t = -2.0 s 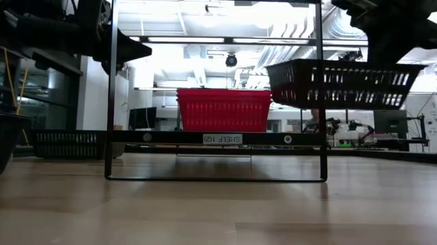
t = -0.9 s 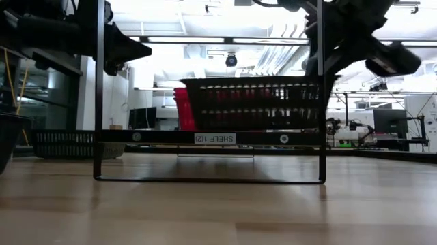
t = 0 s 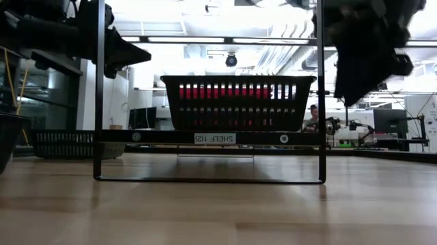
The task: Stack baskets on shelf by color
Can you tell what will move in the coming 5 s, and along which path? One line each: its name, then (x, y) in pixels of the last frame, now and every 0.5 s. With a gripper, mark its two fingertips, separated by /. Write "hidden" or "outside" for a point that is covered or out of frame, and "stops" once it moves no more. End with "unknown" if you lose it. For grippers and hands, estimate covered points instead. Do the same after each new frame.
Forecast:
black slotted basket: (238, 103) (235, 103) (229, 103) (223, 103) stops
robot's left gripper: (150, 56)/(150, 56) (150, 58)/(150, 58) (150, 58)/(150, 58) (149, 61)/(149, 61) (140, 71)/(142, 70) (129, 86)/(132, 86) (128, 89)/(131, 87) (103, 113)/(109, 112) (101, 115)/(108, 115) (97, 114)/(108, 113) (61, 93)/(76, 97)
robot's right gripper: (336, 99)/(345, 105) (314, 110)/(314, 111) (296, 101)/(296, 101) (322, 105)/(322, 105) (342, 91)/(342, 91) (301, 88)/(301, 88) (286, 116)/(286, 116) (283, 115)/(283, 115) (284, 115)/(284, 115) (284, 115)/(284, 115) (285, 135)/(285, 135)

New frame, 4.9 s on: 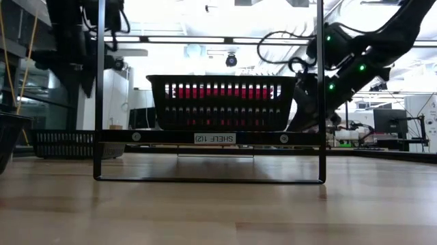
black slotted basket: (79, 144) (79, 144) (79, 144) (79, 144) (82, 144) (93, 135) (123, 86) (144, 30) (173, 11) (188, 14) (194, 31)
robot's left gripper: (76, 93)/(90, 96) (54, 120)/(69, 124) (55, 123)/(72, 128) (58, 131)/(74, 138) (57, 138)/(71, 144) (71, 133)/(71, 134) (104, 69)/(104, 69) (126, 23)/(126, 23) (169, 7)/(169, 7) (166, 23)/(166, 23) (164, 57)/(164, 57)
robot's right gripper: (287, 131)/(287, 131) (276, 136)/(276, 136) (275, 135)/(275, 135) stops

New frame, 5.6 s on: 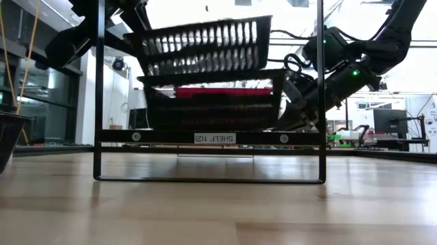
black slotted basket: (213, 101) (202, 99) (193, 97) stops
black slotted basket: (201, 52) (196, 69) (192, 82) (192, 86) (193, 92) stops
robot's left gripper: (161, 65)/(164, 62) (160, 66)/(169, 58) (155, 38)/(162, 30) (156, 64)/(156, 64) (162, 66)/(162, 66) (118, 101)/(118, 101) (130, 93)/(130, 93) (130, 79)/(130, 79) (127, 98)/(127, 98) (130, 98)/(129, 98) (138, 91)/(138, 91)
robot's right gripper: (272, 132)/(272, 132) (272, 132)/(272, 132) (272, 132)/(272, 132) (272, 131)/(272, 131) (273, 132)/(273, 132) (273, 131)/(273, 131) (273, 131)/(273, 131) (271, 132)/(271, 132) (308, 122)/(308, 122) (296, 97)/(296, 97) (277, 105)/(277, 105)

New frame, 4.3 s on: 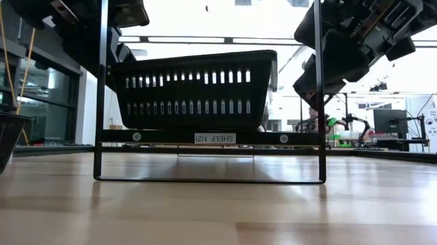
black slotted basket: (194, 95) (194, 95) (197, 94) (215, 93) (230, 100) (232, 103) stops
black slotted basket: (194, 90) (194, 90) (197, 88) (215, 88) (229, 96) (231, 99) stops
black slotted basket: (3, 142) (3, 142) (3, 142) (3, 142) (3, 142) (3, 142) (3, 142) (3, 142) (3, 142) (3, 142) (31, 95)
black metal-frame shelf: (211, 102) (211, 102) (211, 102) (220, 102) (226, 102) stops
robot's left gripper: (131, 98)/(131, 98) (134, 94)/(134, 94) (145, 86)/(145, 86) (161, 98)/(161, 98) (166, 98)/(166, 98) (165, 92)/(165, 92) (114, 70)/(114, 70) (69, 69)/(56, 59) outside outside (17, 101)/(16, 101)
robot's right gripper: (299, 90)/(299, 90) (283, 104)/(283, 104) (272, 107)/(272, 107) (276, 111)/(276, 111) (283, 101)/(283, 101) (295, 109)/(295, 109) (295, 81)/(295, 81) stops

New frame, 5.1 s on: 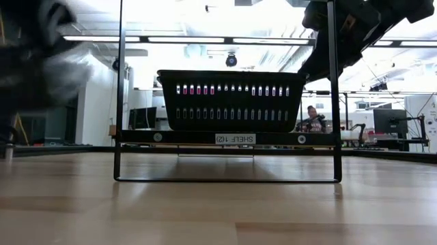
black slotted basket: (38, 83) (111, 56) (184, 29) (216, 25) (220, 37) (228, 82) (229, 93) stops
robot's left gripper: (46, 68)/(46, 68) (113, 6)/(113, 6) (166, 21)/(166, 21) (170, 52)/(170, 52) (171, 64)/(171, 64) (169, 66)/(176, 59) (169, 44)/(182, 30) (163, 9)/(163, 9) (150, 27)/(150, 27) (117, 28)/(117, 28) (103, 36)/(103, 36)
robot's right gripper: (295, 83)/(295, 83) (314, 108)/(314, 108) (320, 111)/(320, 111) (325, 121)/(325, 121) (323, 121)/(323, 121) (323, 121)/(323, 121) (321, 119)/(321, 119) (309, 71)/(309, 71) (306, 48)/(306, 48) (307, 40)/(307, 40) (312, 29)/(312, 29)

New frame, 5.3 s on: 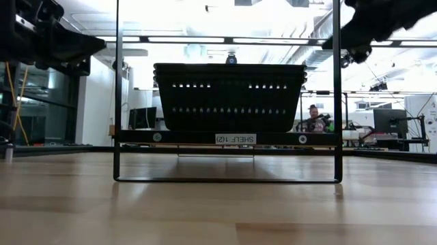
robot's right gripper: (322, 44)/(322, 44) (334, 55)/(334, 55) (340, 66)/(340, 66) (343, 63)/(343, 63) stops

